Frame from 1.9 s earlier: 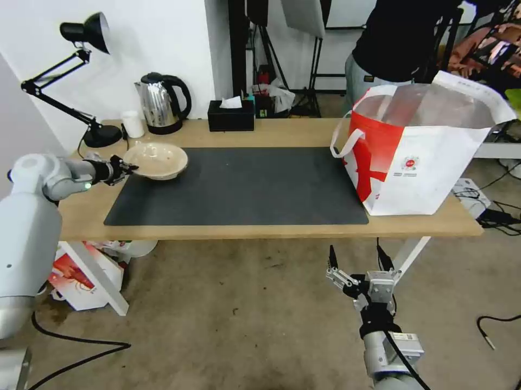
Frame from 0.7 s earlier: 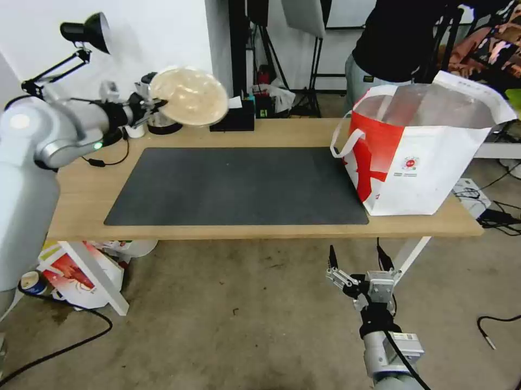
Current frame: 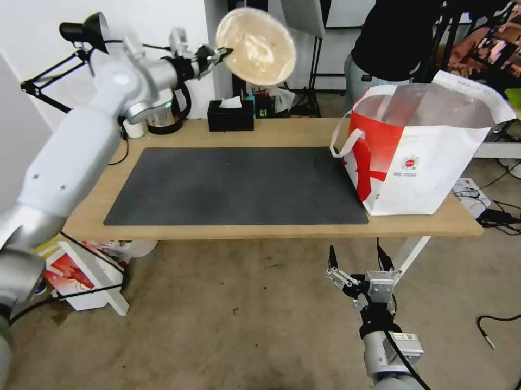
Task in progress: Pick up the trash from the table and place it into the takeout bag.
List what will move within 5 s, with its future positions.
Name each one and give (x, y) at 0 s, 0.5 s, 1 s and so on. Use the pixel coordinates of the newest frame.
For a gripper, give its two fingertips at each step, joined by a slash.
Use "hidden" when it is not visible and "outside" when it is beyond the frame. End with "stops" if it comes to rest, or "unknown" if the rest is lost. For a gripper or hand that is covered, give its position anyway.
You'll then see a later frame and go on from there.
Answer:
beige disposable bowl: (256, 46) (291, 29) (325, 19) (362, 24) (391, 41) (401, 63) (390, 84) (383, 91) (382, 93) (392, 119) (403, 133)
robot's left gripper: (229, 56)/(229, 56) (272, 22)/(272, 22) (302, 12)/(302, 12) (333, 13)/(333, 13) (370, 35)/(370, 35) (371, 62)/(372, 62) (363, 81)/(363, 81) (358, 87)/(358, 87) (356, 89)/(357, 89) (356, 90)/(372, 87) (352, 91)/(379, 88)

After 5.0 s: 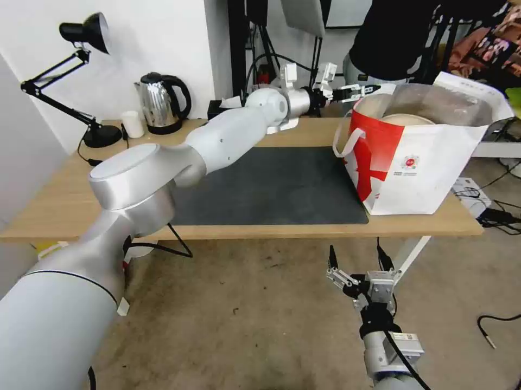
robot's left gripper: (352, 91)/(379, 88) (347, 84)/(375, 80) (312, 34)/(340, 29) (216, 16)/(243, 21) (87, 70)/(129, 77) (79, 135)/(125, 136) (120, 192)/(161, 188) (136, 211)/(176, 209) (146, 229)/(185, 227) (149, 246)/(187, 243) (151, 256)/(188, 253)

